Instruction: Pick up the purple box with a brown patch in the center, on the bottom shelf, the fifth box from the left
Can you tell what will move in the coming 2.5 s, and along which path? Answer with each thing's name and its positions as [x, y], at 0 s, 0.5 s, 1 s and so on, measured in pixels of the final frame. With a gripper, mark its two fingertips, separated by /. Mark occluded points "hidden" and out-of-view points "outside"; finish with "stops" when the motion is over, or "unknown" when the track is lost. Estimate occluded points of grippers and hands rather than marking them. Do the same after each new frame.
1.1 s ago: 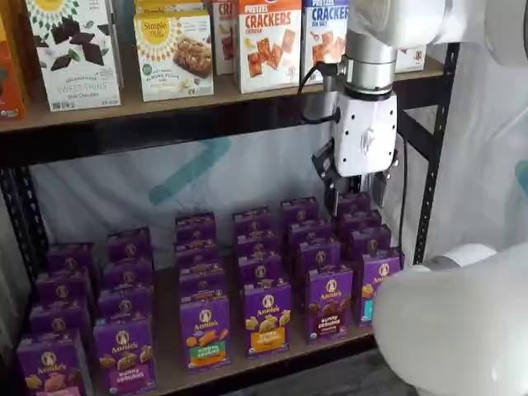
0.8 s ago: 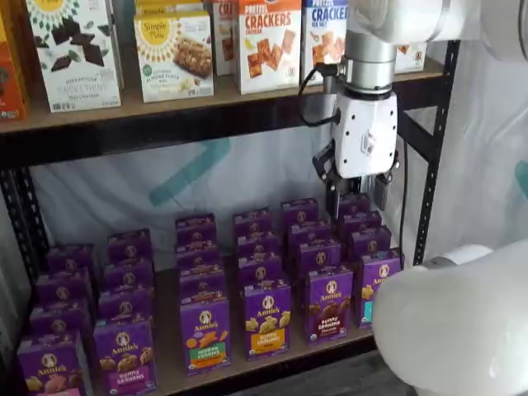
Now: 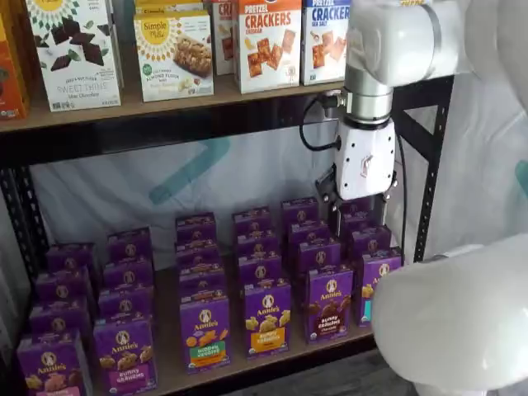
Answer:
white robot gripper with black fingers: [335, 239]/[380, 229] [337, 262]/[378, 252] [329, 278]/[369, 270] [324, 294]/[361, 286] [323, 298]/[358, 290] [318, 297]/[353, 290]

